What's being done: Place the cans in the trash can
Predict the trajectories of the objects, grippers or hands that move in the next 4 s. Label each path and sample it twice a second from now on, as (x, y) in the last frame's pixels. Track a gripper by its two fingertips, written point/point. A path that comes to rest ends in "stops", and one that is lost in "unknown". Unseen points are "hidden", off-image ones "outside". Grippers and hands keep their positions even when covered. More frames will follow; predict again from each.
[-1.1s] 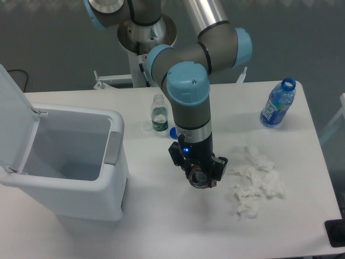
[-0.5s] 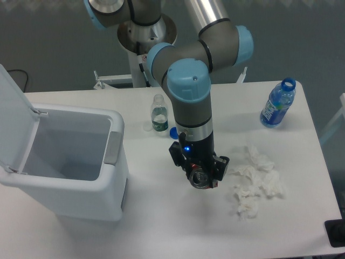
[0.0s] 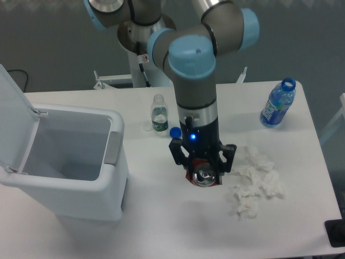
crushed red can: (203, 173) (187, 154) (154, 127) (111, 119) (85, 123) (74, 129) (63, 135) (77, 155) (91, 174)
gripper: (218, 182)/(195, 177) (206, 157)/(179, 158) (177, 127)/(146, 127) (133, 119)/(99, 115) (96, 132)/(64, 125) (83, 138)/(53, 130) (82, 143)/(52, 135) (84, 146)/(49, 136) (105, 145)/(65, 133)

